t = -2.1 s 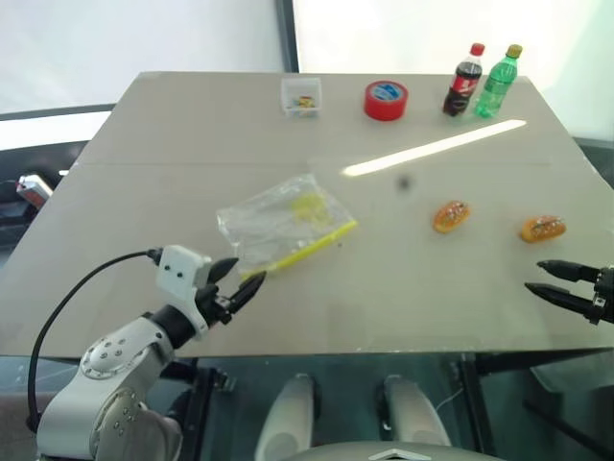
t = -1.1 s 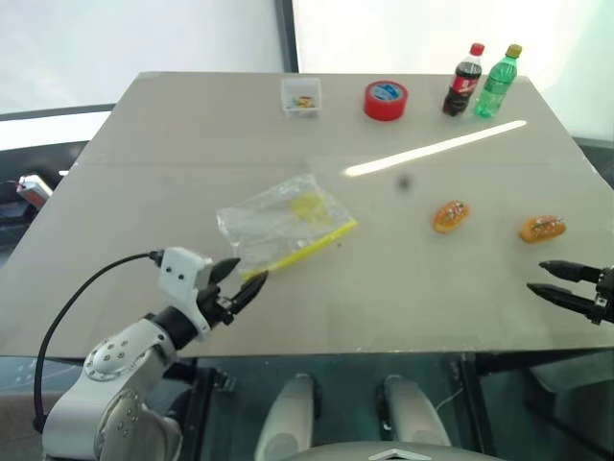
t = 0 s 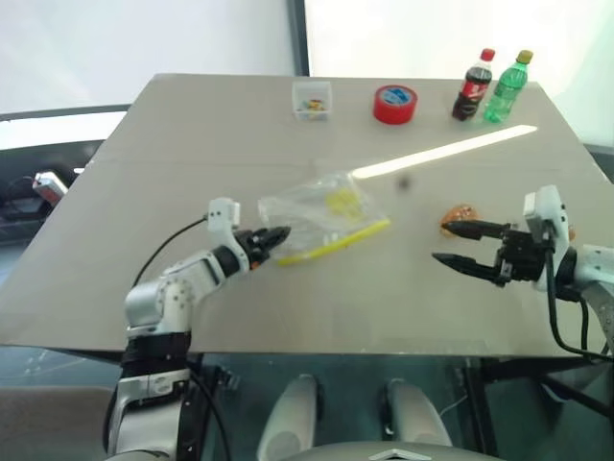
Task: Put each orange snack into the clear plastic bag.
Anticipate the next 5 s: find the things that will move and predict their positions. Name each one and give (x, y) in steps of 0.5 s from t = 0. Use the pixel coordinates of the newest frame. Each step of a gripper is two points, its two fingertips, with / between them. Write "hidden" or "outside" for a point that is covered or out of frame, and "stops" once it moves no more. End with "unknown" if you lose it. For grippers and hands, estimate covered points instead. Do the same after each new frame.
clear plastic zip bag: (321, 217) (358, 217) (356, 208) (346, 205) (343, 190) (328, 180) (326, 184) stops
orange bread snack: (554, 233) (546, 230) (540, 228) (537, 227) stops
left gripper: (286, 229)/(292, 228) (323, 227)/(327, 228) (327, 220)/(331, 221) (314, 220)/(318, 222) (282, 197)/(291, 204) (315, 203)/(322, 214) (316, 204)/(320, 210) (314, 207)/(326, 226) (309, 203)/(329, 232) (313, 206)/(324, 222) (314, 209)/(322, 219)
right gripper: (440, 225)/(432, 255) (415, 215)/(406, 241) (399, 195)/(394, 219) (388, 200)/(391, 207) (389, 186)/(391, 191) (370, 176)/(372, 181) (369, 177)/(371, 181) (368, 177)/(370, 182) stops

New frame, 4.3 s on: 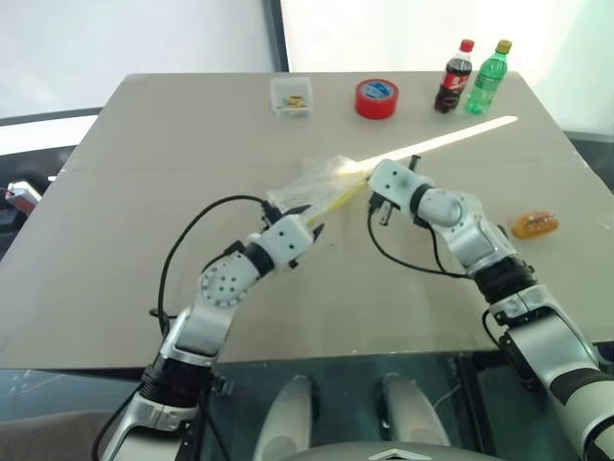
clear plastic zip bag: (321, 187) (323, 186) (325, 184) (326, 184) (326, 184) (326, 185) (330, 185) (333, 184) (336, 182) (339, 183) (342, 183)
left gripper: (312, 206)/(324, 224) (314, 208)/(322, 220) (315, 210)/(321, 216) (317, 211)/(319, 214) (317, 211)/(319, 214) (317, 211)/(319, 214) (320, 209)/(323, 212) (319, 205)/(322, 209) (319, 203)/(321, 206) (322, 204)/(325, 207) (325, 205)/(328, 208)
right gripper: (367, 179)/(369, 182) (368, 181)/(368, 185) (369, 183)/(367, 187) (369, 184)/(366, 188) (367, 185)/(364, 189) (366, 185)/(363, 189) (386, 191)/(375, 201) (424, 187)/(403, 206) (454, 188)/(425, 211) (453, 197)/(429, 214) (453, 206)/(434, 217)

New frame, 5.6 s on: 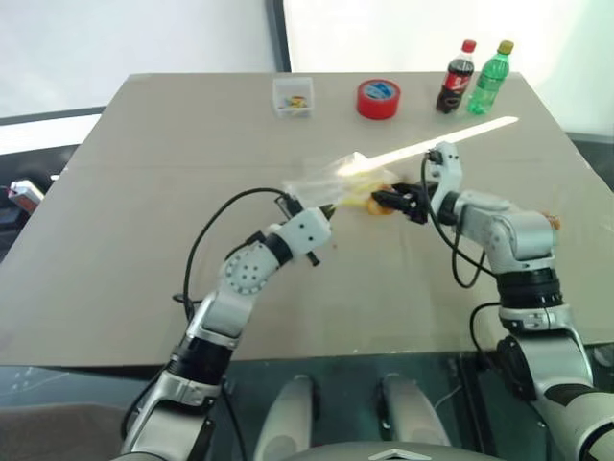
clear plastic zip bag: (345, 183) (349, 181) (351, 178) (353, 186) (362, 195) (368, 197) stops
orange bread snack: (382, 200) (379, 191) (366, 186) (359, 190) (359, 195) (361, 195) (360, 196) (359, 196) (361, 196) stops
orange bread snack: (537, 226) (535, 225) (535, 225) (536, 225) (537, 225) (537, 224) (535, 223) (530, 223) (496, 219) (442, 213) (417, 208)
left gripper: (333, 205)/(336, 207) (345, 206)/(348, 210) (351, 209)/(354, 213) (356, 211)/(359, 215) (357, 210)/(360, 214) (356, 211)/(359, 214) (355, 211)/(358, 215) (354, 212)/(357, 216) (350, 215)/(353, 219) (352, 215)/(355, 219) (355, 214)/(358, 217)
right gripper: (387, 186)/(370, 194) (385, 176)/(376, 181) (370, 172)/(364, 178) (356, 180)/(355, 190) (380, 194)/(373, 215) (453, 208)/(434, 237) (526, 205)/(513, 243) (535, 214)/(532, 236) (497, 213)/(496, 227) (447, 207)/(445, 222) (422, 200)/(422, 216)

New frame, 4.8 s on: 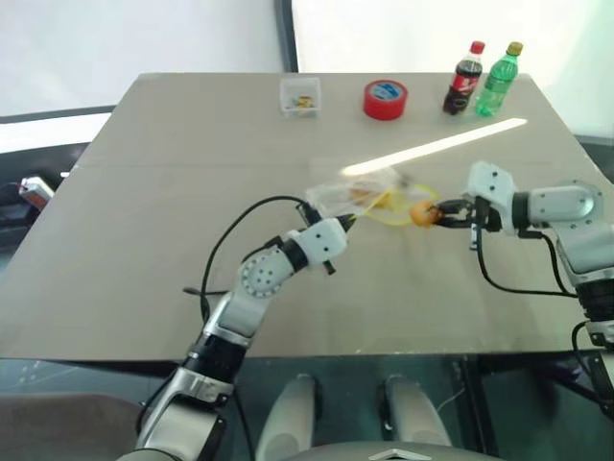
clear plastic zip bag: (372, 198) (365, 196) (361, 198) (360, 198) (362, 199) (365, 201) (368, 202) (375, 195) (386, 183) (396, 184) (405, 191)
orange bread snack: (367, 197) (361, 196) (357, 196) (355, 197) (354, 198) (355, 199) (356, 200) (363, 196) (374, 190) (383, 193) (390, 201)
orange bread snack: (426, 213) (405, 199) (390, 200) (392, 203) (389, 205) (379, 210) (369, 215) (370, 209) (375, 198) (381, 200) (391, 208)
left gripper: (354, 214)/(357, 218) (357, 213)/(360, 217) (360, 212)/(363, 216) (362, 213)/(365, 217) (363, 213)/(366, 217) (363, 214)/(366, 217) (364, 214)/(366, 217) (362, 203)/(365, 206) (359, 183)/(362, 187) (362, 165)/(365, 169) (370, 156)/(372, 161)
right gripper: (432, 206)/(432, 222) (408, 192)/(408, 206) (391, 190)/(389, 211) (394, 188)/(391, 218) (405, 185)/(401, 218) (414, 182)/(410, 220) (424, 179)/(419, 222) (435, 172)/(430, 204) (438, 170)/(437, 184) (450, 171)/(450, 191) (431, 153)/(427, 186)

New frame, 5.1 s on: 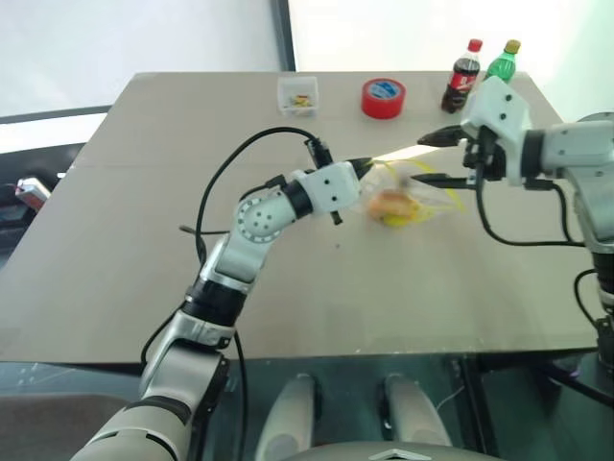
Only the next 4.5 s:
clear plastic zip bag: (407, 192) (405, 192) (405, 192) (404, 192) (404, 192) (405, 193) (397, 193) (395, 191) (390, 198) (388, 209)
orange bread snack: (391, 202) (389, 203) (388, 203) (387, 203) (387, 203) (387, 203) (390, 198) (393, 194) (395, 187) (400, 188)
orange bread snack: (393, 208) (390, 208) (389, 208) (388, 208) (388, 208) (388, 208) (392, 207) (394, 205) (401, 203) (409, 207)
left gripper: (371, 158)/(373, 162) (370, 158)/(372, 162) (370, 158)/(372, 162) (370, 158)/(372, 163) (370, 158)/(372, 163) (371, 160)/(374, 165) (357, 163)/(360, 167) (353, 164)/(355, 169) (340, 195)/(344, 205) (324, 228)/(333, 247)
right gripper: (416, 142)/(411, 177) (376, 148)/(373, 182) (376, 160)/(375, 169) (375, 154)/(373, 174) (373, 156)/(372, 169) (377, 161)/(376, 167) (405, 167)/(404, 173) (431, 165)/(430, 172) (445, 192)/(442, 203) (450, 228)/(441, 248)

